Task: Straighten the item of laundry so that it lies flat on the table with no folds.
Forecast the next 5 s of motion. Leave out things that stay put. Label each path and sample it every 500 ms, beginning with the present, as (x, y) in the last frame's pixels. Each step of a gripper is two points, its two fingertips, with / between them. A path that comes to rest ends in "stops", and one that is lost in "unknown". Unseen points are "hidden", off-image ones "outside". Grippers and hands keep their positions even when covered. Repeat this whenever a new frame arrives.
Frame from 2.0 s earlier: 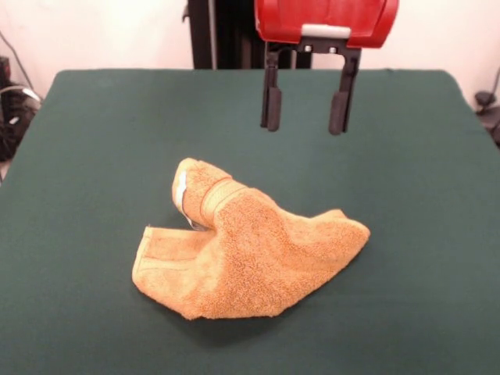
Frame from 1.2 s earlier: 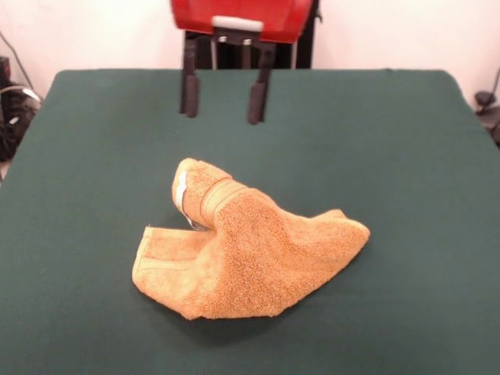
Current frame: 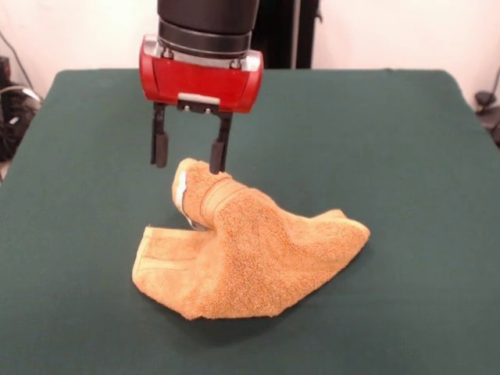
orange towel: (244, 248) (244, 248) (244, 248) (246, 251) (247, 251) (248, 251) (250, 248) (251, 248) (252, 245) (256, 237) (261, 221)
gripper: (210, 168)/(168, 162) (241, 184)/(201, 181) (267, 199)/(228, 198) (270, 222)/(233, 221) (275, 231)/(240, 231) (278, 231)/(243, 231) (268, 231)/(254, 231) (263, 231)/(262, 231) (265, 228)/(264, 228) (269, 214)/(269, 214) (278, 195)/(277, 195)

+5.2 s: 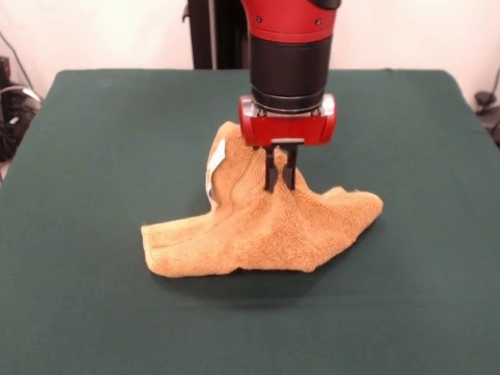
orange towel: (262, 215) (267, 205) (268, 195) (266, 170) (273, 137) (277, 101) (281, 53) (285, 16) (273, 107) (262, 186) (262, 186)
gripper: (282, 187)/(281, 187) (287, 179)/(286, 179) (288, 174)/(287, 174) (286, 145)/(286, 145) (287, 103)/(287, 104) (285, 66)/(284, 66) (292, 2)/(291, 2) outside outside outside (315, 25)/(269, 25)

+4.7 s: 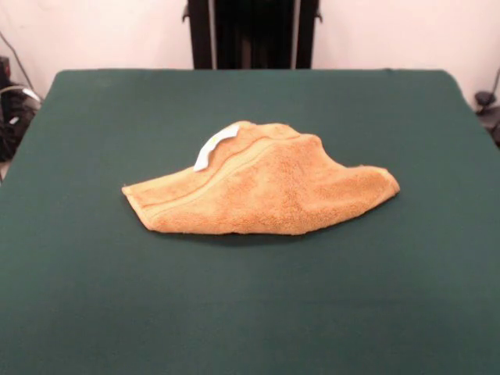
gripper: outside (309, 47)/(263, 47) (307, 80)/(264, 80) (295, 88)/(253, 87) (282, 91)/(237, 85) (280, 112)/(238, 103) (266, 129)/(229, 118) (257, 130)/(224, 118) (262, 112)/(233, 99) (270, 104)/(242, 91) (249, 119)/(224, 105)

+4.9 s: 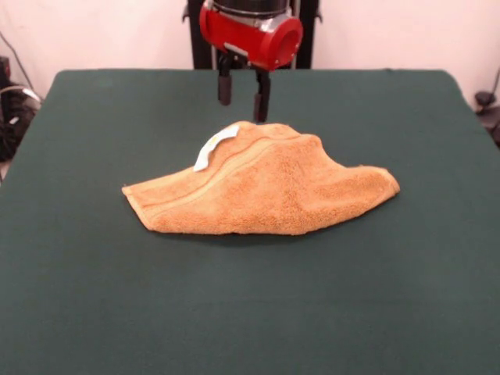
gripper: (253, 116)/(227, 102) (244, 130)/(221, 116) (241, 137)/(218, 123) (210, 145)/(191, 131) (201, 141)/(184, 127) (231, 139)/(215, 126) (256, 142)/(239, 131) (268, 155)/(250, 144) (281, 146)/(262, 134) (280, 133)/(262, 121) (256, 136)/(240, 123)

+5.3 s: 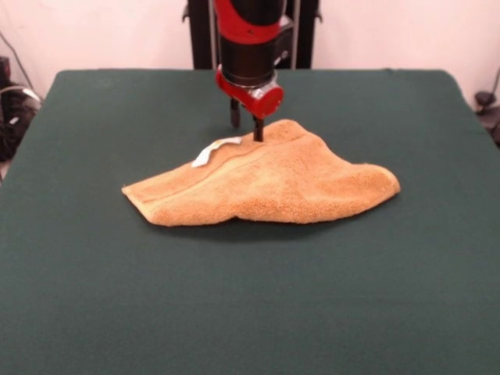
gripper: (252, 139)/(237, 126) (252, 139)/(237, 126) (258, 138)/(242, 125) (258, 136)/(241, 123) (252, 136)/(235, 123) (228, 139)/(212, 126) (222, 145)/(206, 132) (220, 152)/(204, 139) (214, 150)/(214, 150) stops

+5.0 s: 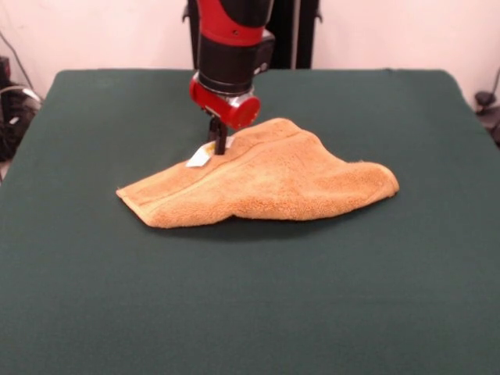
orange towel: (260, 179) (260, 179) (259, 177) (241, 159) (218, 142) (209, 136) (206, 141) (211, 141) (213, 137) (211, 131) (210, 138)
gripper: (213, 150)/(213, 150) (213, 149)/(213, 149) (212, 147)/(212, 147) (193, 122)/(193, 122) (178, 80)/(178, 80) (166, 70)/(166, 70) (147, 103)/(147, 103) (152, 115)/(152, 115) (164, 95)/(164, 95) (166, 68)/(166, 68) (161, 97)/(161, 97)

